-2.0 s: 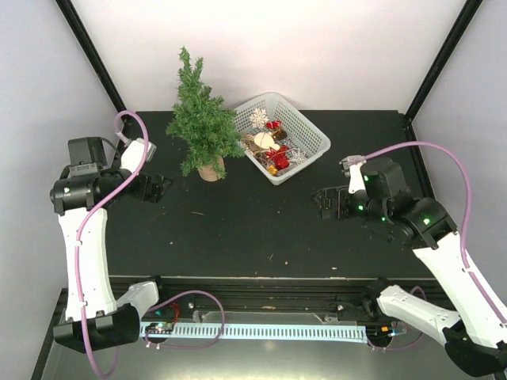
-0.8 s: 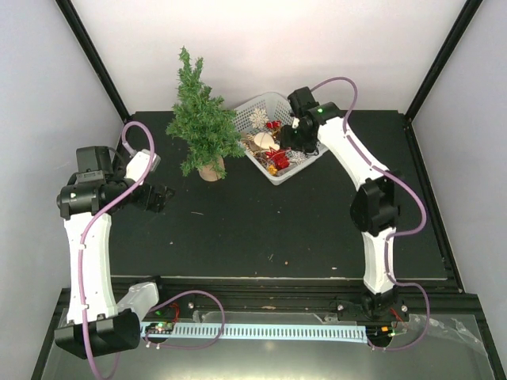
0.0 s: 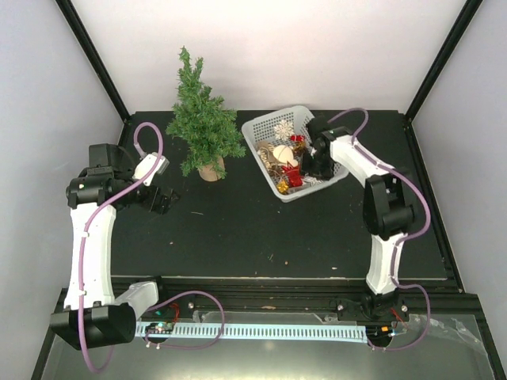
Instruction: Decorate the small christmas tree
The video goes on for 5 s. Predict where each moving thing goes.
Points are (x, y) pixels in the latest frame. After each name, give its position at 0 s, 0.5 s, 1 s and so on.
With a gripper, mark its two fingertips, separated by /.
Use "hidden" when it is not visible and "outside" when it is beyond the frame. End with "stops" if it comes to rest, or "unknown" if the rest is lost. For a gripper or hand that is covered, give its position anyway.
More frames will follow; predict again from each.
grey plastic basket of ornaments: (294, 153) (300, 159) (302, 163) (305, 166) stops
string lights with clear battery box: (296, 188) (300, 195) (301, 199) (302, 203) (302, 203) (302, 203) (298, 199) (294, 180) (301, 155) (331, 122) (328, 138)
robot's right gripper: (302, 175)/(317, 178) (300, 199)/(316, 201) (291, 184)/(304, 185) (282, 186)/(291, 188) (281, 191)/(288, 192) (284, 190)/(284, 190) (284, 179)/(284, 179) (290, 155)/(290, 155) (303, 134)/(303, 134) (335, 74)/(335, 74) (335, 46)/(335, 46)

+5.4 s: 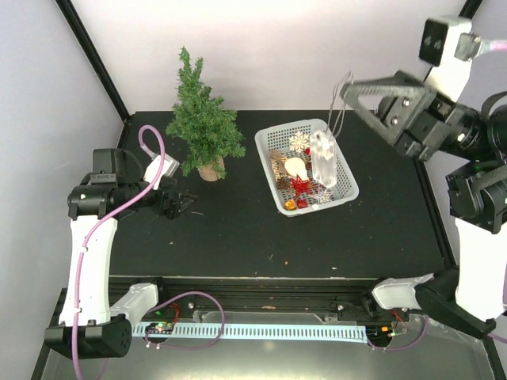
string lights with clear battery box: (326, 149) (275, 208) (246, 241) (242, 246) (242, 246) (242, 246) (242, 246) (249, 239) (251, 241) (253, 243) (254, 243)
robot's left gripper: (176, 182)/(196, 199) (182, 188)/(200, 205) (178, 194)/(198, 211) (177, 194)/(197, 211) (174, 194)/(195, 211) (172, 194)/(194, 211) stops
robot's right gripper: (345, 89)/(345, 89) (253, 187)/(253, 187) (244, 224)/(244, 224) (244, 231)/(260, 225) (258, 229)/(278, 224) (266, 224)/(286, 224) (266, 222)/(268, 222) (272, 197)/(272, 197) (271, 180)/(271, 180) (251, 212)/(251, 212) (249, 227)/(256, 225)

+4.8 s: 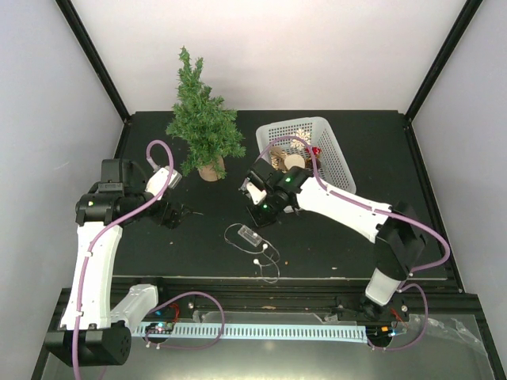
grey plastic basket of ornaments: (305, 164) (305, 164) (318, 173) (335, 184) (352, 195) (356, 197) stops
robot's left gripper: (170, 194)/(192, 211) (169, 194)/(192, 211) (169, 194)/(192, 211) (167, 193)/(190, 210) (169, 190)/(191, 207) (155, 144)/(182, 163) (168, 118)/(179, 125) (161, 103)/(178, 109) (168, 101)/(180, 105) (185, 110)/(188, 111) (191, 113)/(191, 113)
robot's right gripper: (250, 226)/(252, 225) (255, 220)/(270, 215) (302, 184)/(318, 187) (341, 190)/(356, 198) (392, 214)/(406, 226) (351, 190)/(367, 200) (340, 193)/(356, 201) (340, 193)/(357, 200) (343, 196)/(361, 203) stops

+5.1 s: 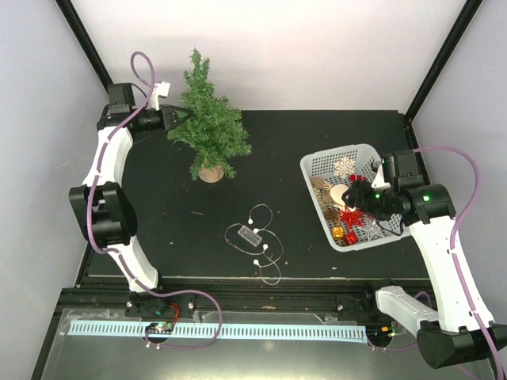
small green christmas tree: (209, 127) (214, 131) (217, 136) (219, 143) (218, 144) (220, 147) (224, 150) (235, 154) (233, 152) (236, 153) (238, 153)
robot's left gripper: (192, 114)/(192, 114) (202, 120)/(202, 120) (202, 120)/(202, 120) (202, 124)/(202, 124) (201, 131)/(201, 131) (201, 134)/(201, 134) (206, 138)/(206, 138) (217, 140)/(217, 140) (217, 139)/(217, 139) (215, 140)/(217, 141) (199, 136)/(211, 143)
robot's right gripper: (343, 197)/(360, 204) (339, 197)/(355, 205) (295, 182)/(309, 188) (258, 155)/(270, 163) (239, 157)/(247, 163) (244, 160)/(244, 160) (255, 158)/(255, 158) (266, 168)/(266, 168) (265, 168)/(265, 168) (266, 175)/(268, 176) (262, 168)/(282, 172)

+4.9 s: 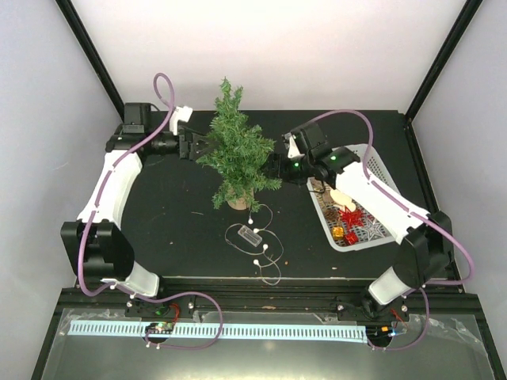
robot's left gripper: (204, 138)/(216, 144) (136, 149)/(163, 159) (125, 193)/(162, 205) (117, 202)/(158, 214) (125, 194)/(163, 205) (151, 182)/(175, 190) (159, 178)/(178, 186) (160, 185)/(179, 195) (159, 185)/(179, 199) (159, 175)/(180, 199) (166, 179)/(186, 210)
robot's right gripper: (261, 170)/(280, 175) (290, 159)/(314, 163) (289, 192)/(314, 195) (289, 203)/(315, 205) (281, 213)/(307, 212) (266, 249)/(287, 242) (253, 249)/(269, 244) (260, 254)/(270, 252) (271, 258)/(271, 258) (273, 227)/(273, 227) (284, 258)/(298, 253)

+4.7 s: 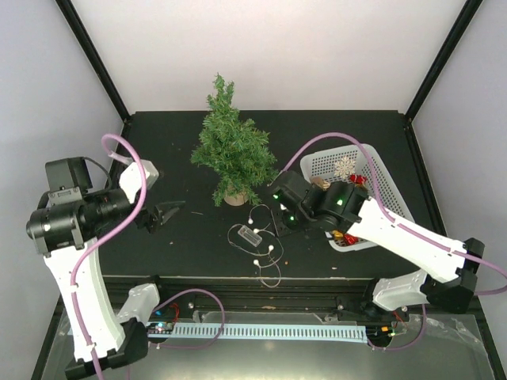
string lights with clear battery box: (255, 242) (255, 242) (255, 242) (255, 242) (254, 243) (254, 242) (256, 239) (259, 230) (262, 222) (259, 224) (250, 234)
robot's left gripper: (163, 173)/(183, 203) (162, 173)/(185, 200) (164, 175)/(187, 196) (167, 172)/(188, 189) (174, 173)/(193, 190) (177, 174)/(195, 192) (180, 176)/(197, 196) (185, 178)/(199, 207) (210, 195)/(216, 227) (223, 186)/(230, 214) (234, 183)/(231, 212)
robot's right gripper: (274, 224)/(275, 223) (279, 259)/(294, 253) (275, 265)/(289, 258) (276, 270)/(287, 265) (274, 269)/(279, 267) (272, 272)/(272, 272) (282, 259)/(282, 259) (273, 207)/(273, 207) (276, 179)/(276, 179) (265, 191)/(265, 191) (246, 196)/(246, 196)

